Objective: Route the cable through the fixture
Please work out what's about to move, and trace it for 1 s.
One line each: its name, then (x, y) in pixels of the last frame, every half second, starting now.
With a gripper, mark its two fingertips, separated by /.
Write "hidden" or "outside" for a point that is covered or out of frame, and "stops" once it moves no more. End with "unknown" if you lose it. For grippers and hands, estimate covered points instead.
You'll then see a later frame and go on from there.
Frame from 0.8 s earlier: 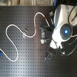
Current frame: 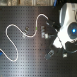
robot gripper: (61, 35)/(60, 36) (61, 33)/(59, 34) (60, 31)/(58, 32)

